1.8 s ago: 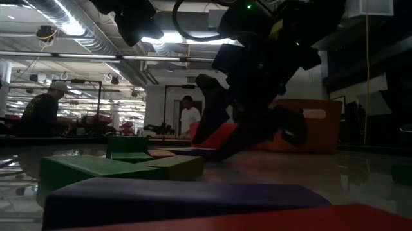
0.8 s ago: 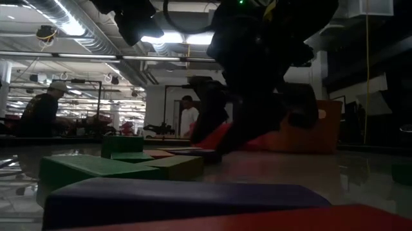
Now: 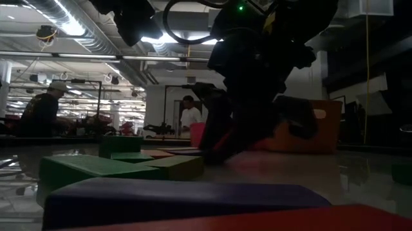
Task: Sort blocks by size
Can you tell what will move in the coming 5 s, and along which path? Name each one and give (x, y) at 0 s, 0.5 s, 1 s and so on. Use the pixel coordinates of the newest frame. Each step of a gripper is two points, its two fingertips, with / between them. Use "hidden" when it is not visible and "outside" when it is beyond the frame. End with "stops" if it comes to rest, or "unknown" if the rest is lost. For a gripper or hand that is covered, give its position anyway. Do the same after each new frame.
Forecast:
flat purple block: (191, 155) (188, 133) (205, 94) hidden hidden hidden hidden hidden hidden hidden hidden
green block: (120, 147) (115, 147) (115, 147) (115, 147) (115, 147) (115, 147) (115, 147) (116, 147) (171, 104) (235, 43) hidden
robot's left gripper: (159, 35)/(152, 18) (143, 20)/outside (130, 25)/(119, 5) (135, 29)/(124, 13) (136, 63)/(127, 51) (125, 103)/(102, 101) (131, 128)/(105, 131) (130, 155)/(104, 161) (157, 124)/(146, 125) (256, 37)/(258, 37) (269, 58)/(273, 56)
robot's right gripper: (211, 156)/(198, 148) (210, 126)/(200, 122) (219, 85)/(214, 80) (234, 103)/(231, 99) (235, 106)/(231, 100) (254, 106)/(244, 101) (262, 98)/(248, 91) (290, 86)/(268, 80) (407, 53)/(362, 65) outside outside

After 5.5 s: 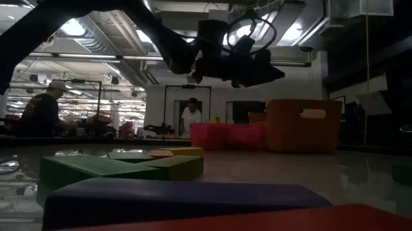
flat green block: (404, 174) (404, 174) (404, 174) (401, 175) (373, 166) (278, 135) (234, 117) (227, 108) (242, 133) (245, 139) (245, 139)
robot's left gripper: (276, 77)/(284, 74) (241, 74)/(246, 70) (219, 93)/(222, 91) (215, 106)/(217, 106) (210, 99)/(209, 96) (149, 97)/(148, 93) (124, 86)/(121, 77) (120, 78)/(115, 66) (87, 70)/(71, 49) (17, 67)/outside outside
robot's right gripper: outside outside outside outside outside (273, 135)/(274, 128) (238, 118)/(237, 115) (231, 103)/(230, 100) (232, 107)/(232, 101) (229, 109)/(228, 105) (226, 108)/(225, 105)

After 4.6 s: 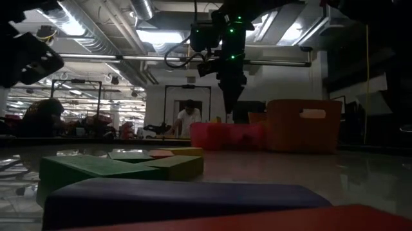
dark green block: hidden hidden hidden (36, 137) (188, 77) (247, 33) hidden hidden hidden hidden hidden
robot's left gripper: (5, 81)/outside outside outside (12, 154)/outside (204, 82)/(203, 81) (250, 37)/(254, 34) (272, 75)/(280, 71) (242, 80)/(249, 74) (167, 49)/(164, 37) (121, 44)/(109, 28) (121, 45)/(110, 30)
robot's right gripper: (229, 109)/(228, 106) (225, 107)/(224, 104) (224, 100)/(220, 97) (239, 88)/(226, 86) (309, 66)/(282, 59) (358, 68)/(323, 53) (359, 74)/(323, 58) (324, 73)/(284, 57) (219, 83)/(189, 69) (199, 121)/(178, 111) (191, 142)/(171, 131)

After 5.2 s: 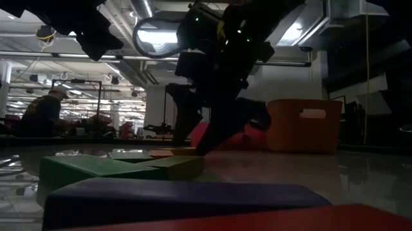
flat yellow block: (180, 153) (173, 149) (182, 151) (183, 151) (183, 151) (183, 150) (186, 141) (191, 130) (209, 108) hidden hidden
robot's left gripper: (121, 45)/(110, 30) (121, 45)/(110, 30) (116, 45)/(104, 29) (105, 44)/(90, 26) (104, 46)/(89, 29) (103, 49)/(88, 32) (103, 49)/(87, 32) (103, 49)/(87, 32) (102, 50)/(88, 31) (102, 51)/(88, 32) (54, 66)/(23, 43)
robot's right gripper: (191, 152)/(171, 141) (184, 144)/(177, 140) (196, 102)/(196, 102) (193, 103)/(189, 102) (189, 129)/(176, 126) (191, 141)/(178, 137) (193, 150)/(182, 146) (200, 122)/(192, 120) (217, 105)/(212, 103) (222, 110)/(218, 107) (229, 111)/(223, 110)

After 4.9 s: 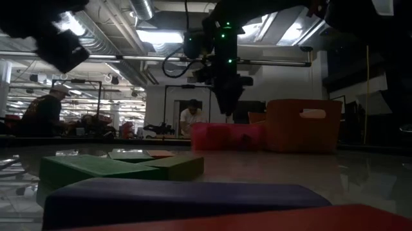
robot's left gripper: (71, 60)/(48, 39) outside outside outside (128, 107)/(121, 105) (216, 58)/(218, 55) (271, 65)/(275, 64) (277, 88)/(286, 86) (233, 81)/(238, 77) (171, 64)/(169, 55) (156, 71)/(147, 56)
robot's right gripper: (228, 111)/(223, 109) (222, 107)/(215, 105) (219, 99)/(209, 97) (231, 89)/(214, 88) (273, 79)/(251, 77) (302, 70)/(281, 65) (382, 90)/(358, 84) outside/(386, 86) (353, 85)/(323, 77) (238, 76)/(218, 68) (215, 101)/(197, 89)

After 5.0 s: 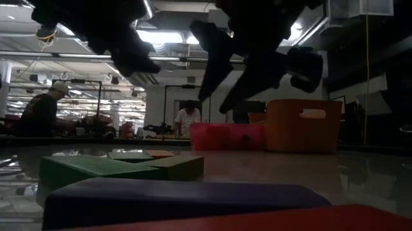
flat orange block: (158, 155) (158, 155) (158, 155) (164, 156) (171, 157) (207, 120) (223, 107) (211, 110) hidden hidden hidden
green rectangular block: (131, 159) (131, 159) (131, 159) (142, 149) stops
robot's left gripper: (156, 71)/(147, 56) (175, 94)/(154, 87) (177, 130)/(148, 134) (178, 155)/(148, 159) (160, 164)/(149, 165) (209, 123)/(205, 121) (220, 108)/(221, 108) (207, 111)/(208, 111) (204, 113)/(208, 111) (179, 111)/(180, 107) (166, 117)/(165, 113)
robot's right gripper: (215, 101)/(197, 89) (238, 116)/(220, 107) (243, 114)/(225, 109) (243, 114)/(226, 109) (244, 115)/(227, 110) (265, 84)/(243, 84) (282, 54)/(254, 51) (258, 41)/(233, 39) (216, 49)/(194, 43) (184, 122)/(162, 111) (150, 105)/(151, 111)

